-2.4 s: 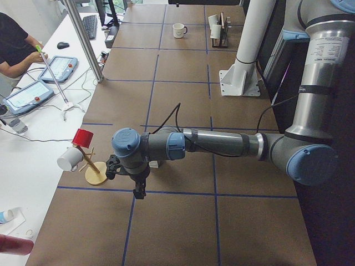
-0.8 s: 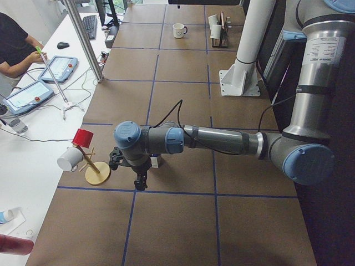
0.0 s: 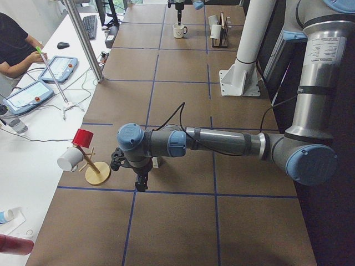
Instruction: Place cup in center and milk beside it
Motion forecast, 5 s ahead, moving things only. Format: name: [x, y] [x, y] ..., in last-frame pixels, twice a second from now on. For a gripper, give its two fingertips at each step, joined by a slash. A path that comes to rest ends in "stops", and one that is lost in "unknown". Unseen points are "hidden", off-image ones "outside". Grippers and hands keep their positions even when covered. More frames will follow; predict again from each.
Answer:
white mug with dark handle: [179, 30] [177, 33] [174, 36] [170, 47] [166, 61] [163, 69] [162, 70] stops
robot's left gripper: [146, 188]/[151, 169] [146, 188]/[150, 168] [145, 187]/[150, 168] [144, 185]/[149, 166] [142, 183]/[148, 164] [143, 181]/[149, 162] [140, 169]/[146, 150] [138, 146]/[142, 130] [145, 147]/[149, 131] [146, 151]/[150, 135] [148, 154]/[152, 138]
robot's right gripper: [179, 27]/[179, 23] [180, 30]/[180, 27] [174, 31]/[174, 31] [169, 49]/[169, 49] [166, 61]/[166, 61] [163, 66]/[163, 66] [162, 68]/[163, 67] [156, 57]/[160, 53] [156, 51]/[161, 47] stops

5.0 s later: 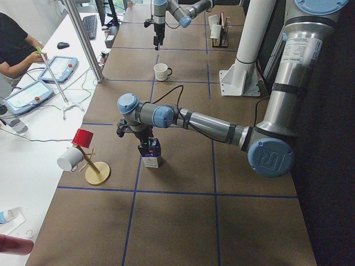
blue and white milk carton: [151, 153] [149, 150] [154, 117] [160, 80] [160, 76] stops
robot's left gripper: [148, 154]/[152, 138] [150, 149]/[152, 141] [145, 106]/[146, 100] [160, 73]/[161, 69] [159, 71]/[160, 67] [159, 71]/[160, 67] [155, 71]/[157, 61] [147, 87]/[150, 74] [134, 119]/[141, 105] [117, 163]/[129, 146] [116, 184]/[127, 165]
robot's right gripper: [157, 51]/[161, 47] [157, 49]/[161, 45] [160, 33]/[164, 29] [162, 29]/[165, 25] [162, 29]/[166, 25] [162, 29]/[166, 25] [162, 29]/[166, 25] [164, 25]/[166, 21] [163, 16]/[165, 11] [166, 4]/outside [169, 0]/outside

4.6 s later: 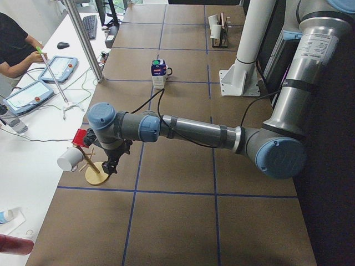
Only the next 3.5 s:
robot's left gripper: [116, 173]/[128, 155] [119, 185]/[129, 165] [138, 192]/[144, 171] [141, 189]/[146, 169] [154, 197]/[160, 177] [163, 212]/[169, 191] [157, 206]/[164, 186] [152, 201]/[159, 181]
robot's right gripper: [167, 3]/outside [169, 0]/outside [169, 1]/outside [169, 2]/outside [169, 4]/[168, 0] [172, 8]/[170, 4] stops

